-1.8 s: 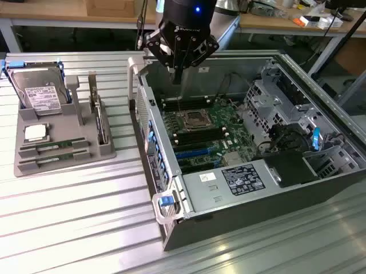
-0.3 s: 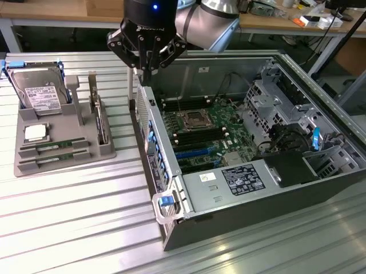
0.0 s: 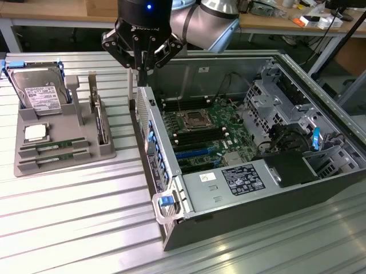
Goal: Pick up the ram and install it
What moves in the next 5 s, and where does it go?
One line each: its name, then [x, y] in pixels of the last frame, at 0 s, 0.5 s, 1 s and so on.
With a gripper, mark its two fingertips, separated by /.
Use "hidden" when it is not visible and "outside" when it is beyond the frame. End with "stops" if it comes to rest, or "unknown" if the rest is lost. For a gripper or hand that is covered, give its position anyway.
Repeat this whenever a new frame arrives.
black two-finger gripper: [140, 86]/[145, 86] [132, 87]/[137, 87] [122, 88]/[127, 88] [113, 88]/[118, 88] [106, 89]/[111, 89] [98, 89]/[104, 89] [91, 90]/[96, 89] [82, 90]/[88, 90] [74, 91]/[80, 91] [66, 91]/[72, 91] [59, 92]/[65, 92]

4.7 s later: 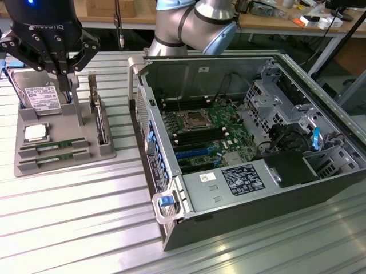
black two-finger gripper: [63, 91]/[69, 91] [57, 92]/[63, 92] [51, 92]/[57, 92] [45, 93]/[51, 93] [39, 93]/[45, 93] [30, 94]/[36, 94] [20, 95]/[27, 94] stops

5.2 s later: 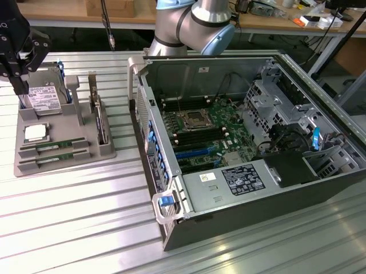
black two-finger gripper: [19, 95]/[25, 94] [19, 95]/[25, 94] [19, 95]/[24, 93] [18, 95]/[24, 93] [18, 95]/[23, 93] [17, 95]/[22, 92] [16, 95]/[21, 92] [15, 95]/[19, 92] [17, 96]/[20, 93] [21, 96]/[23, 93] [30, 96]/[31, 93]

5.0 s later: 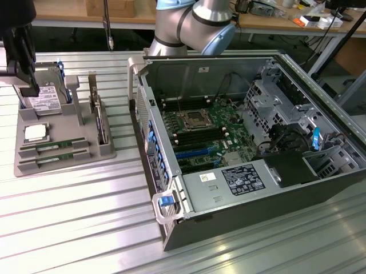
black two-finger gripper: [30, 96]/[31, 93] [37, 96]/[38, 93] [41, 98]/[42, 92] [41, 102]/[44, 90] [43, 108]/[46, 97] [45, 114]/[47, 103] [47, 120]/[48, 110] [48, 127]/[49, 117] [50, 133]/[51, 123] [52, 139]/[52, 129] [53, 144]/[53, 135]

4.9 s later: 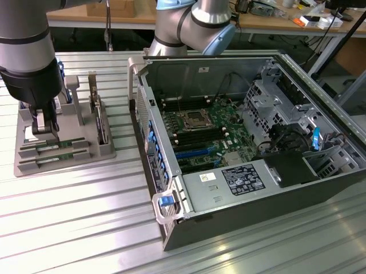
green RAM stick: [54, 158] [54, 158] [54, 158] [54, 158] [54, 158] [54, 158] [54, 158] [53, 156] [51, 152] [45, 141] [42, 130]
black two-finger gripper: [53, 143]/[53, 134] [55, 149]/[55, 140] [56, 154]/[56, 145] [57, 158]/[57, 150] [57, 160]/[57, 152] [58, 161]/[58, 153] [58, 159]/[58, 155] [57, 156]/[57, 154] [55, 151]/[55, 149] [50, 139]/[50, 137] [47, 129]/[48, 126]

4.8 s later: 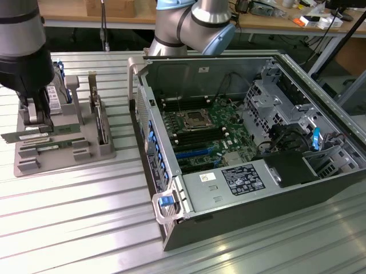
green RAM stick: [42, 134] [43, 124] [43, 115] [44, 106] [45, 96] [60, 91] [84, 90] [101, 89] [128, 87] [153, 86] [172, 84]
black two-finger gripper: [47, 132]/[47, 130] [48, 123]/[48, 120] [48, 113]/[49, 110] [49, 104]/[49, 101] [49, 94]/[50, 91] [65, 89]/[65, 86] [90, 87]/[90, 85] [108, 86]/[108, 84] [136, 85]/[134, 82] [161, 83]/[159, 81] [180, 82]/[177, 80]

